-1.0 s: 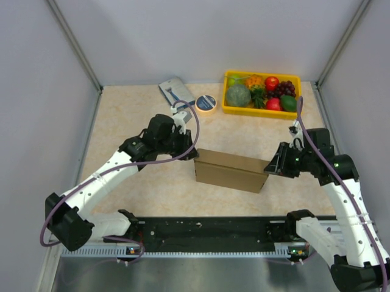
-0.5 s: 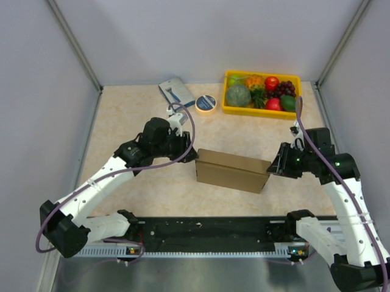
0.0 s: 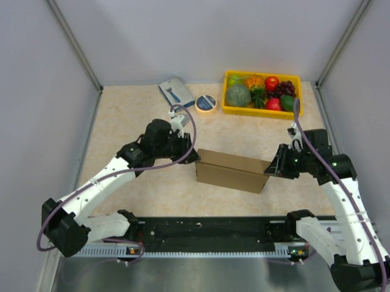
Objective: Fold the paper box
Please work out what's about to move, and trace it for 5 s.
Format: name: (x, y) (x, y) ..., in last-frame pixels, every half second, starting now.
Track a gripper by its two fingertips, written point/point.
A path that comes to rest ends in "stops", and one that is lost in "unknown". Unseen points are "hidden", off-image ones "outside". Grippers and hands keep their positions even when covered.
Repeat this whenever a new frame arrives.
brown cardboard box: (232, 170) (233, 170) (233, 169) (233, 169) (232, 169) (232, 169) (228, 167) (214, 163) (212, 179) (211, 187) (205, 180)
robot's left gripper: (197, 157)/(200, 158) (198, 155)/(201, 156) (186, 149)/(197, 150) (197, 156)/(202, 156) (199, 155)/(201, 155) (194, 154)/(201, 155) (194, 156)/(200, 158) (178, 156)/(185, 158) (169, 177)/(182, 180) (162, 170)/(177, 170) (173, 173)/(187, 174)
robot's right gripper: (266, 172)/(270, 173) (267, 170)/(271, 171) (264, 166)/(275, 169) (263, 169)/(269, 172) (265, 168)/(269, 170) (262, 161)/(270, 165) (256, 161)/(264, 163) (240, 153)/(247, 152) (238, 184)/(251, 186) (236, 193)/(249, 199) (225, 179)/(236, 186)

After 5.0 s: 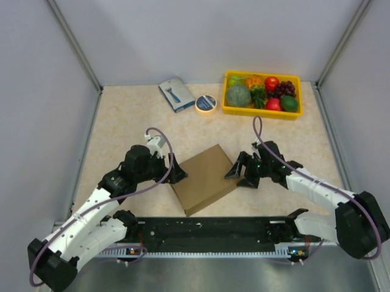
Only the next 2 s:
brown cardboard box: (204, 179) (190, 170) (189, 169) (151, 169) (126, 180)
robot's left gripper: (173, 173)/(187, 174) (184, 167)/(201, 172) (201, 164)/(217, 173) (162, 164)/(173, 165) (135, 172)/(144, 169)
robot's right gripper: (226, 176)/(237, 183) (223, 148)/(231, 156) (263, 141)/(273, 150) (259, 149)/(269, 158) (257, 149)/(266, 157)

